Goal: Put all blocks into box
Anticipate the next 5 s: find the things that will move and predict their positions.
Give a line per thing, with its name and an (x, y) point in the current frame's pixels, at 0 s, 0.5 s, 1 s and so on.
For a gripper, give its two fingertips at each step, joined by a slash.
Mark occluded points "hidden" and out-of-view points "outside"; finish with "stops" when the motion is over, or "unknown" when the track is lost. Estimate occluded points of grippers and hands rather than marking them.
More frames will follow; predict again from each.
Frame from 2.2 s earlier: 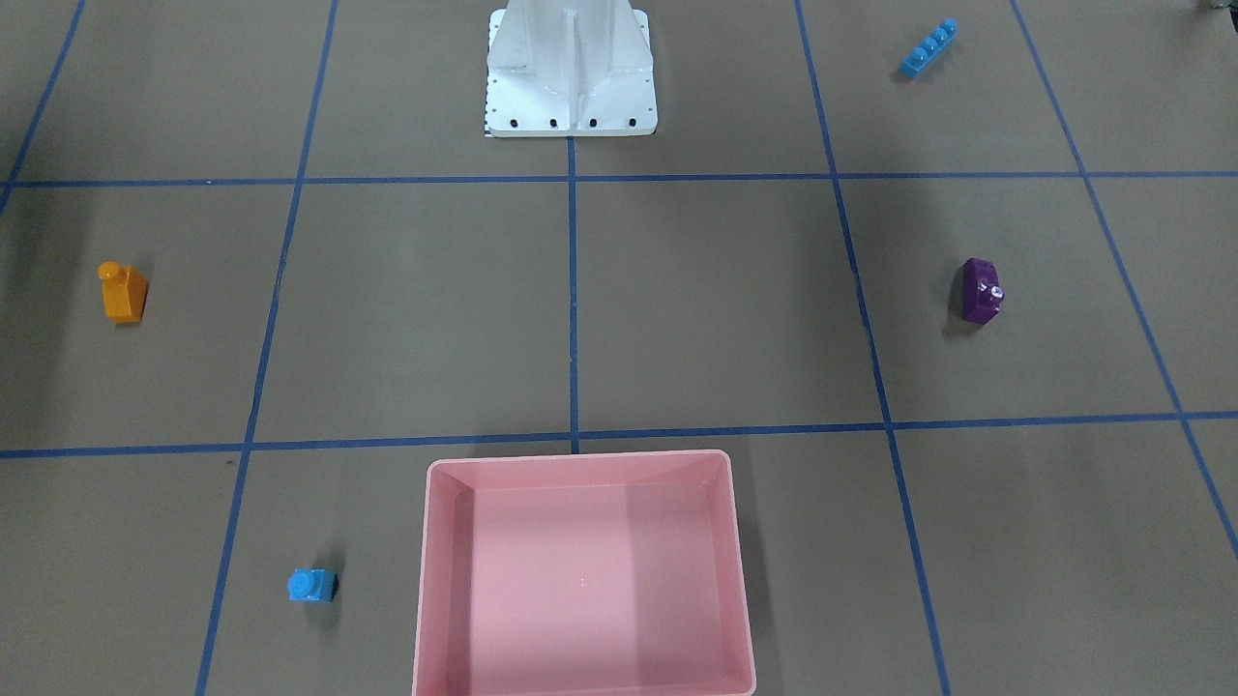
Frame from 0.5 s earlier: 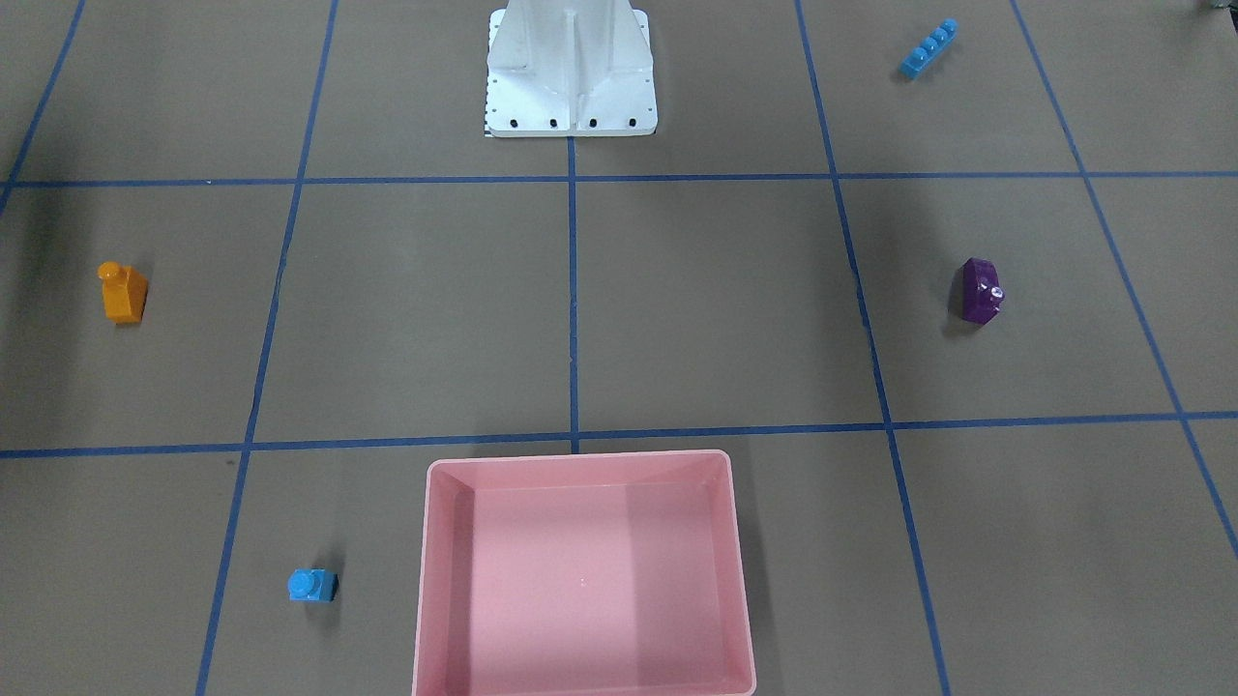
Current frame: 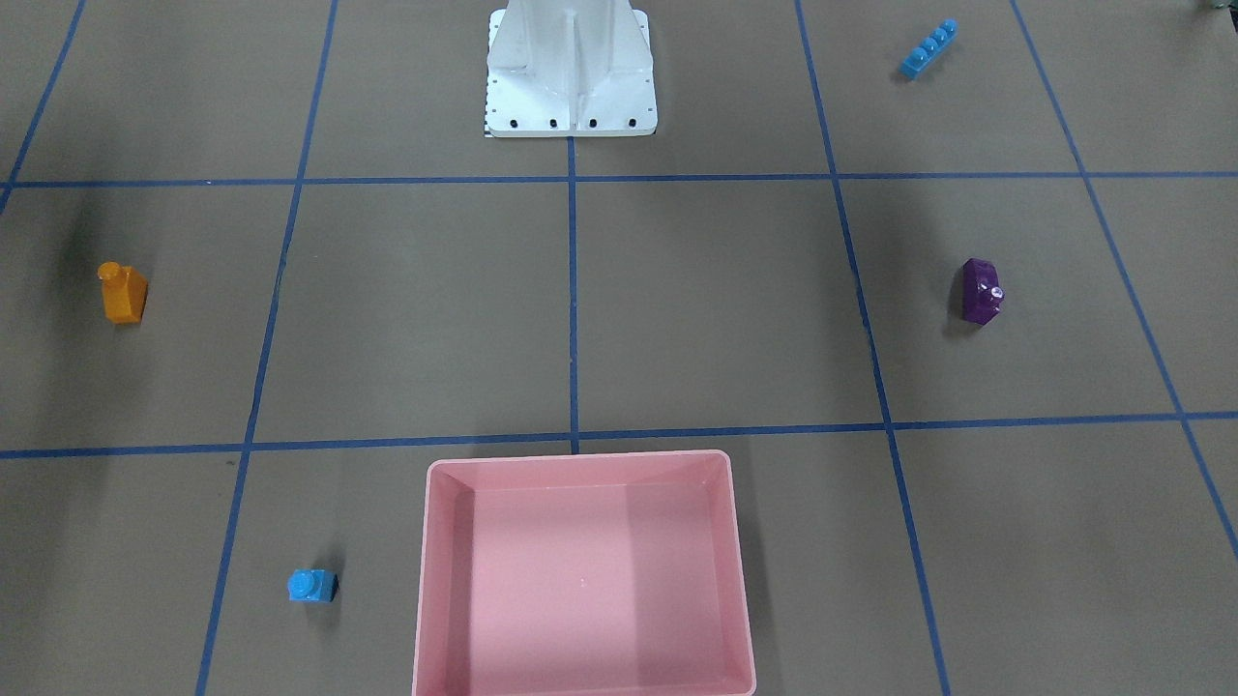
orange block: (122, 292) (122, 292) (123, 292) (125, 293) (164, 335) (251, 429) (338, 523) (443, 560) (488, 581) (493, 591) (493, 592)
robot's left gripper: outside outside outside outside outside outside outside outside outside/(1213, 302) (1199, 339)/(1125, 311) (1087, 326)/(1021, 304)
robot's right gripper: outside (133, 301)/(62, 312) (152, 286)/(84, 292) (141, 287)/(111, 289) (154, 308)/(128, 312) (230, 402)/(200, 404) (382, 519)/(348, 519) (485, 564)/(451, 564) (519, 561)/(441, 557) (508, 552)/(415, 548) (371, 483)/(270, 487)

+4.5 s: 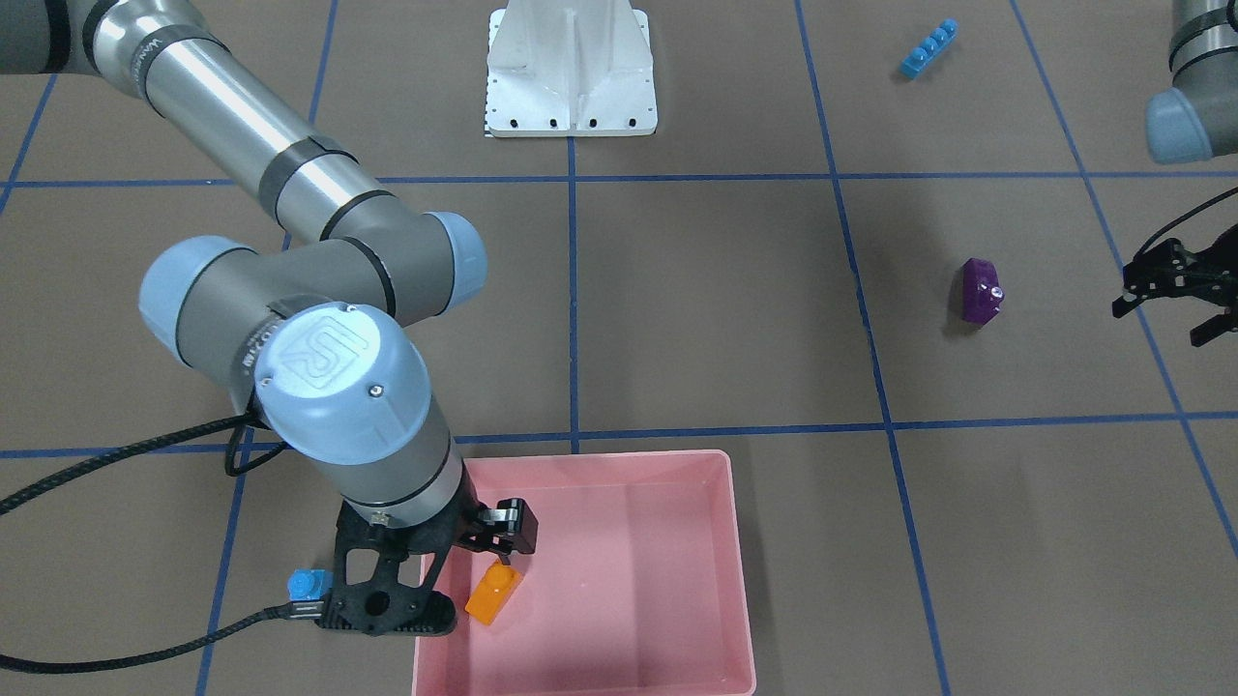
purple block: (981, 290) (981, 290) (981, 290) (982, 292) (978, 297) (951, 314) (887, 378) (787, 486) (691, 587) (656, 574) (634, 566)
robot's left gripper: (1193, 339)/(1120, 312) (1083, 325)/(1016, 302) (1035, 302)/(972, 278) (1020, 301)/(962, 279) (995, 298)/(972, 289) (982, 308)/(957, 300) (893, 351)/(868, 348) (748, 455)/(720, 461) (695, 558)/(666, 573) (689, 528)/(612, 553) (690, 524)/(608, 549)
robot's right gripper: (503, 550)/(410, 546) (362, 479)/(262, 483) (224, 431)/(124, 443) (202, 427)/(103, 440) (195, 431)/(97, 444) (190, 471)/(96, 485) (198, 499)/(107, 513) (232, 552)/(139, 561) (285, 579)/(198, 581) (323, 570)/(238, 571) (339, 564)/(267, 567)

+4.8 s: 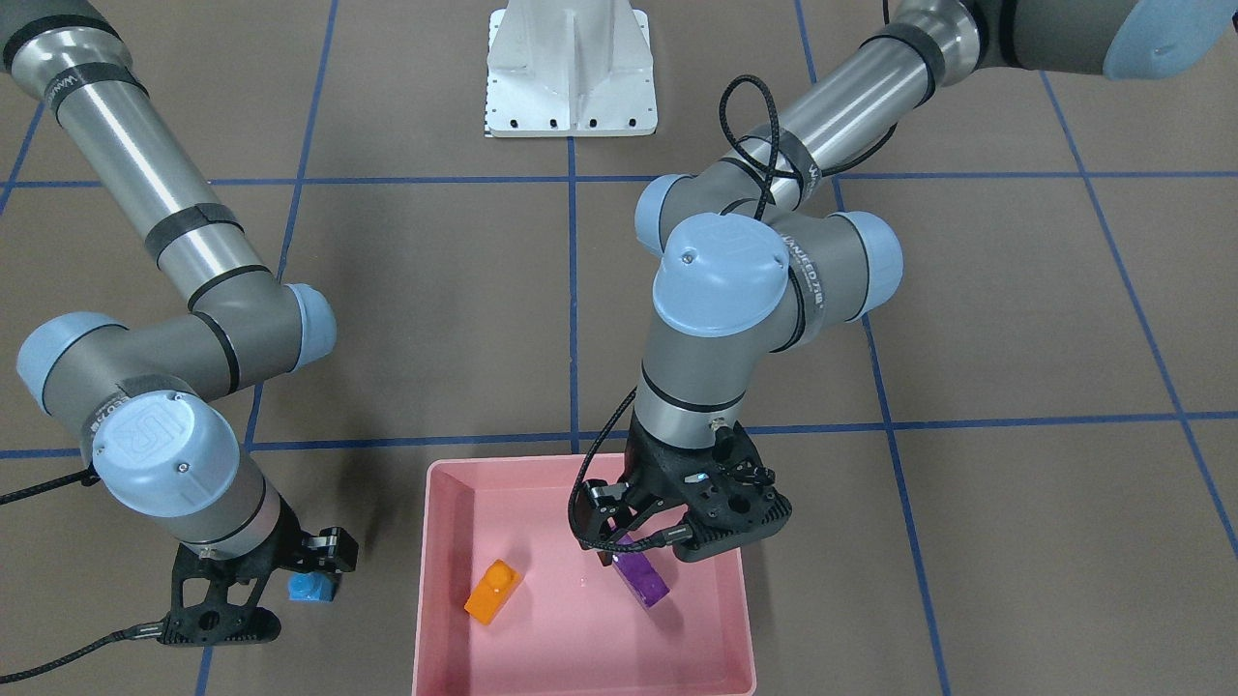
small blue block: (311, 584) (304, 592) (296, 600) (281, 647) (383, 637) (480, 579) (528, 526) stops
robot's left gripper: (690, 525)/(608, 550) (689, 523)/(607, 548) (692, 520)/(611, 544) (711, 498)/(630, 510) (814, 482)/(737, 475) (942, 439)/(868, 423) (1007, 317)/(939, 301) (987, 210)/(924, 189) (976, 130)/(918, 108) (972, 87)/(920, 62) (955, 60)/(907, 37)
robot's right gripper: (334, 566)/(253, 568) (345, 564)/(285, 567) (322, 574)/(291, 575) (281, 631)/(244, 630) (443, 608)/(408, 601) (559, 550)/(503, 538) (576, 480)/(488, 461) (507, 438)/(417, 424) (354, 373)/(256, 367) (244, 331)/(142, 329) (237, 328)/(136, 327)

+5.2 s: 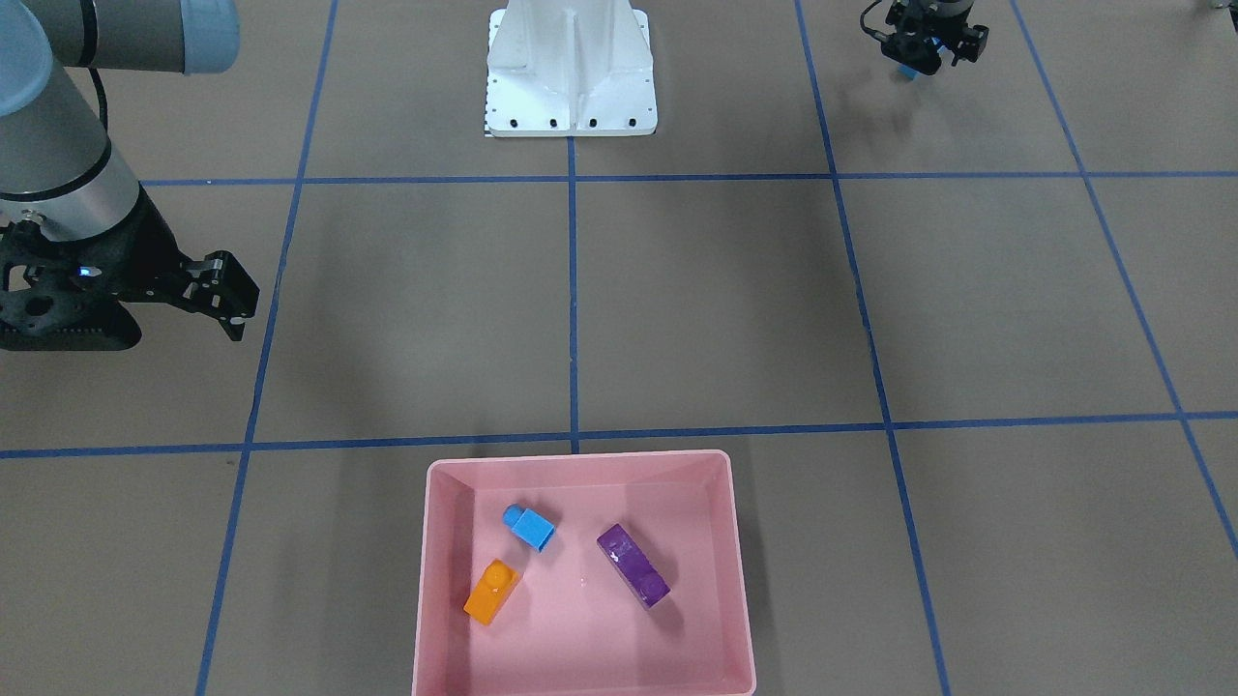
long blue block: (928, 48) (928, 48) (925, 48) (915, 48) (880, 64) (812, 100) (747, 164) (694, 306) (640, 405) (586, 504) (553, 562)
robot's left gripper: (960, 62)/(912, 39) (957, 62)/(911, 39) (942, 65)/(899, 41) (923, 59)/(907, 50) (885, 62)/(866, 55) (808, 109)/(787, 101) (759, 178)/(733, 170) (717, 336)/(685, 333) (673, 501)/(638, 507) (676, 545)/(605, 558) (689, 500)/(600, 495)
robot's right gripper: (238, 329)/(137, 328) (237, 333)/(136, 332) (237, 338)/(136, 336) (240, 338)/(139, 337) (237, 339)/(136, 339) (191, 352)/(83, 357) (117, 360)/(10, 371) (35, 340)/outside outside outside outside

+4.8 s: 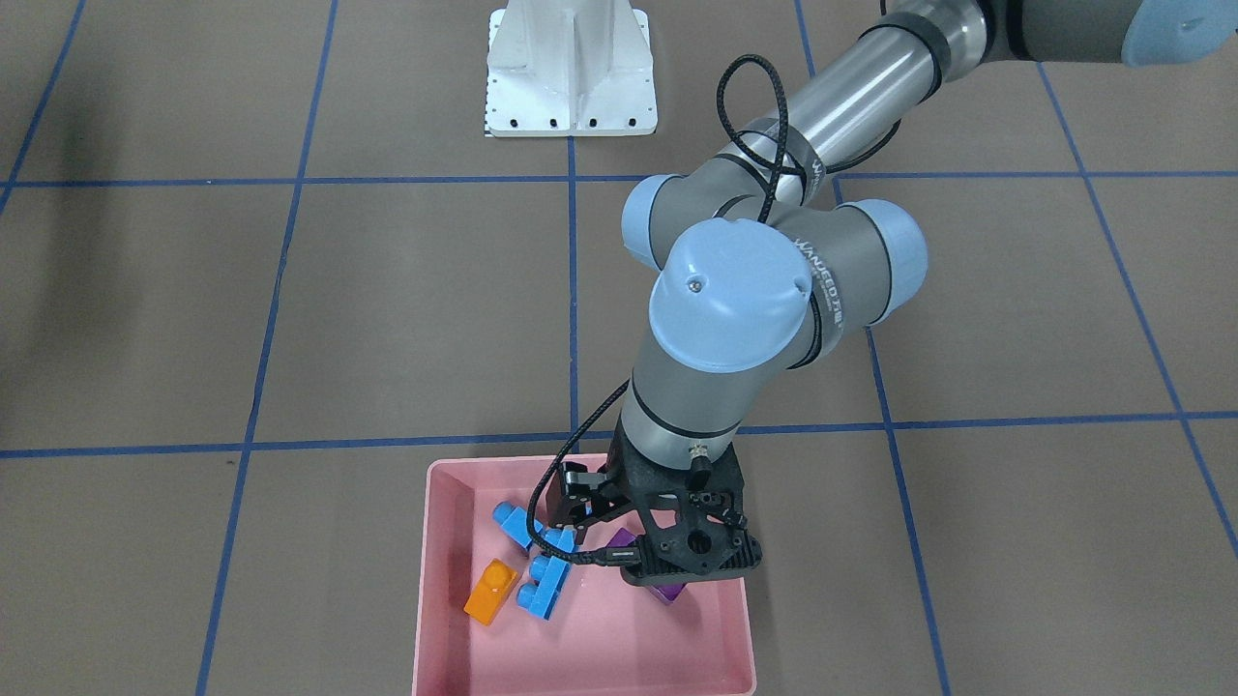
robot's left gripper: (677, 523)/(585, 527) (741, 473)/(657, 456) (881, 463)/(803, 433) (924, 456)/(846, 422) (922, 450)/(843, 415) (915, 430)/(835, 396) (913, 426)/(833, 392) (912, 425)/(831, 391) (910, 412)/(829, 378) (910, 402)/(828, 368) (962, 409)/(881, 376)

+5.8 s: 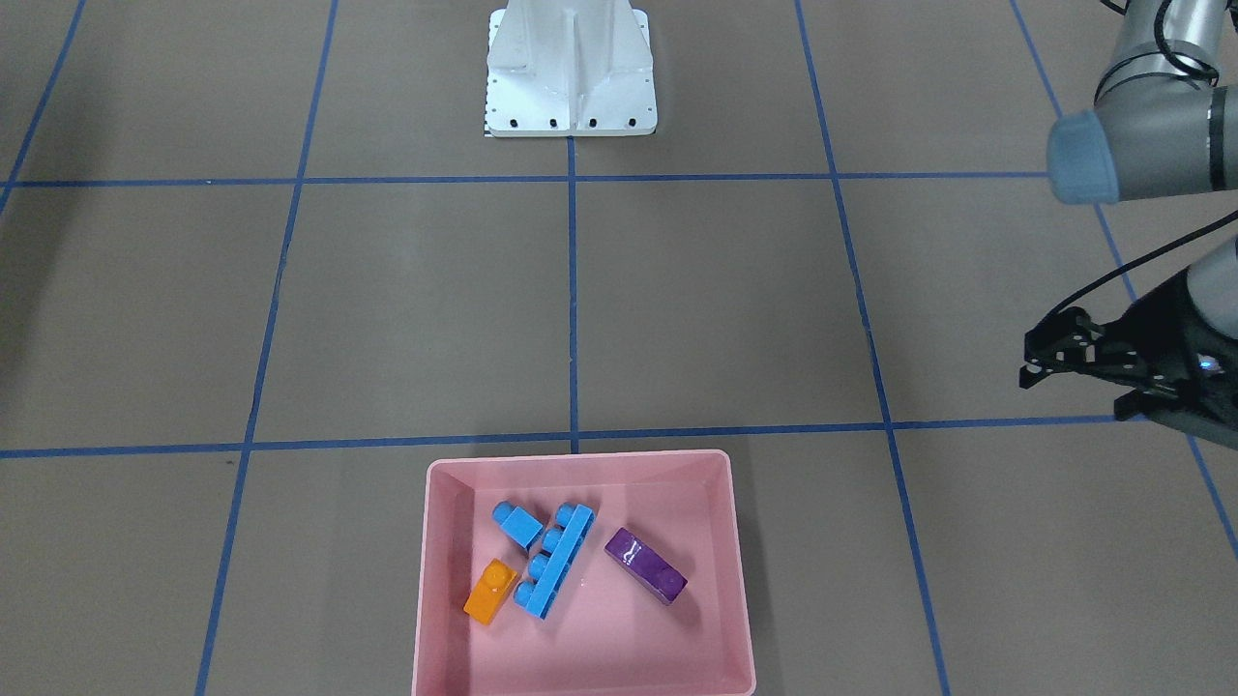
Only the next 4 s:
green block: hidden hidden (173, 471) (324, 504) (476, 538) (573, 573) (564, 609) (554, 645) (553, 650)
robot's left gripper: (1208, 397)/(1119, 370) outside outside outside outside outside outside outside outside
robot's right gripper: outside outside (240, 449)/(205, 447) (420, 545)/(385, 539) (539, 556)/(507, 550) (632, 540)/(595, 530) (634, 552)/(547, 535) (513, 586)/(415, 575) (292, 601)/(190, 599)

